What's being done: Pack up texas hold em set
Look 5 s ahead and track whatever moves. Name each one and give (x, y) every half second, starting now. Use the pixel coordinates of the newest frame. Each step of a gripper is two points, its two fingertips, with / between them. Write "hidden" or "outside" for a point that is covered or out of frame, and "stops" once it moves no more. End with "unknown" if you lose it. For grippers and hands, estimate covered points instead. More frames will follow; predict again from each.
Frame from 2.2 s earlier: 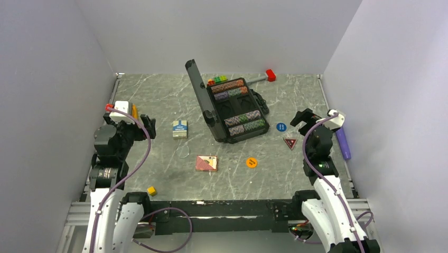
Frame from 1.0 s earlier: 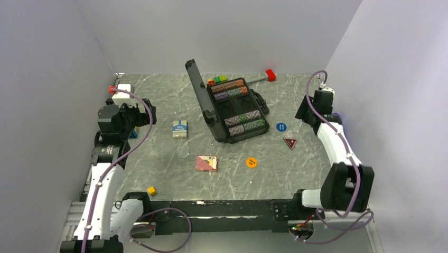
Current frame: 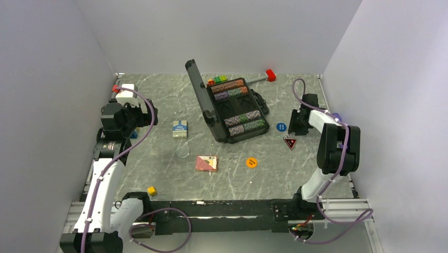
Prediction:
small clear bag with key: (290, 134) (290, 134) (290, 134) (277, 121) (260, 108) (247, 100) (246, 100) (245, 102) stops
robot's right gripper: (289, 132)/(295, 134) (290, 134)/(294, 135) (292, 135)/(292, 135) (287, 115)/(287, 115) (257, 105)/(257, 105) (248, 101)/(248, 101) (247, 101)/(247, 101) (247, 103)/(247, 103) (247, 105)/(247, 105) (249, 105)/(249, 105) (244, 100)/(251, 105)

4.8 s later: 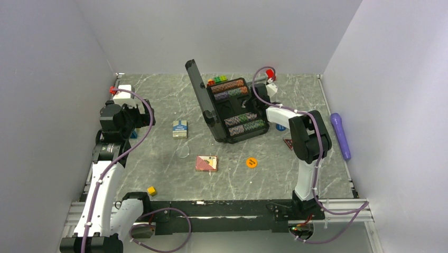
robot's right gripper: (247, 103)/(250, 105) (247, 100)/(255, 105) (246, 98)/(249, 99) (245, 102)/(247, 103) (244, 93)/(253, 94) (248, 114)/(258, 114) (239, 155)/(247, 154) (232, 164)/(238, 163) (232, 161)/(238, 160) stops

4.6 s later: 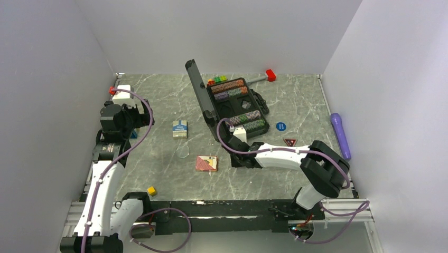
small clear bag with key: hidden hidden hidden (244, 109) (229, 107) (226, 111) stops
robot's right gripper: (234, 161)/(237, 161) (236, 161)/(236, 161) (245, 143)/(245, 143) (247, 112)/(247, 112) (232, 111)/(232, 111) (229, 114)/(229, 114) (226, 114)/(230, 113) (225, 112)/(232, 110) (228, 109)/(230, 109) (226, 113)/(228, 112) (226, 99)/(239, 96)

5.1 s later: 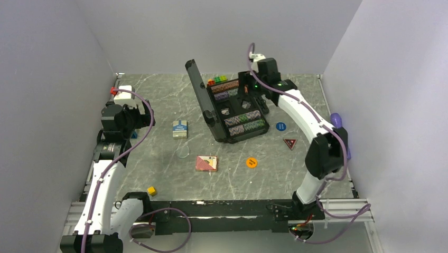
blue small blind button: (281, 127) (281, 127) (281, 127) (281, 127) (281, 127) (281, 127) (281, 127) (280, 127) (281, 129) (277, 121) (262, 108)
robot's right gripper: (239, 93)/(254, 90) (281, 120)/(296, 122) (277, 126)/(290, 127) (276, 125)/(287, 125) (276, 125)/(287, 125) (275, 125)/(287, 126) (275, 126)/(285, 127) (276, 126)/(285, 127) (277, 130)/(286, 131) (276, 123)/(286, 125) (258, 104)/(267, 104)

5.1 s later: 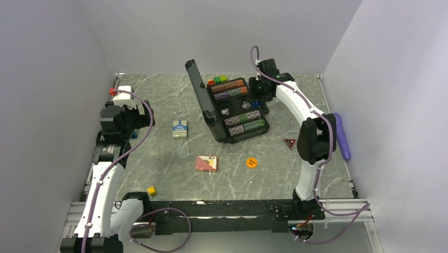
blue small blind button: (255, 103) (249, 108) (248, 107) stops
robot's right gripper: (251, 102)/(260, 101) (244, 107)/(253, 107) (243, 106)/(251, 106) (244, 106)/(252, 106) (243, 106)/(253, 105) (241, 105)/(254, 105) (241, 104)/(254, 103) (246, 99)/(253, 99) (246, 109)/(252, 108) stops

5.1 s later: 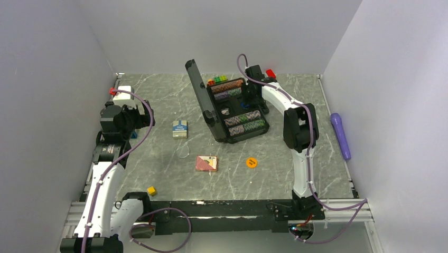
robot's right gripper: (244, 105)/(251, 105) (244, 104)/(250, 104) (245, 105)/(250, 105) (243, 104)/(251, 103) (247, 87)/(260, 85) (254, 131)/(268, 129) (247, 160)/(261, 157) (246, 165)/(258, 161) stops

